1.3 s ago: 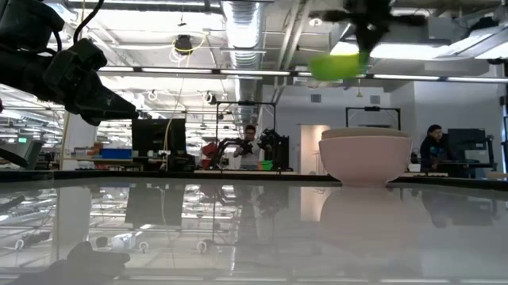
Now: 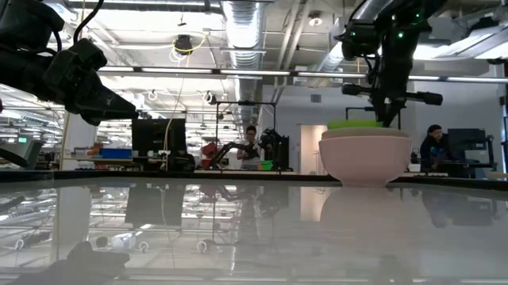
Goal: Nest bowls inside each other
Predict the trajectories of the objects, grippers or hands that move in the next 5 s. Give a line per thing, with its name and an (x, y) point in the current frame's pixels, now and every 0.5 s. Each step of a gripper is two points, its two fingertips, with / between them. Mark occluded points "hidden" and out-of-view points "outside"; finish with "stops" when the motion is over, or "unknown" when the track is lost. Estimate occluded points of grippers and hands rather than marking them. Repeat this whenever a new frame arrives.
small green bowl: (355, 133) (357, 136) (357, 128) (357, 132) (356, 138) (356, 139) (356, 139) (356, 143) stops
right gripper: (379, 129)/(383, 130) (377, 130)/(385, 131) (368, 115)/(377, 118) (363, 108)/(373, 111) (340, 97)/(348, 100) (292, 59)/(298, 66) (319, 82)/(320, 92) (355, 83)/(353, 92) (374, 70)/(370, 79) (387, 51)/(381, 61) (390, 80)/(385, 90)

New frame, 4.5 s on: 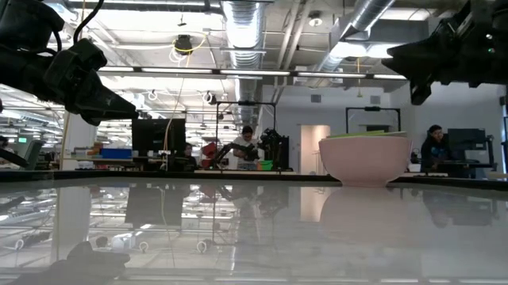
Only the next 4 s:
right gripper: (387, 51)/(381, 61) (390, 80)/(385, 90) (393, 107)/(390, 114) stops

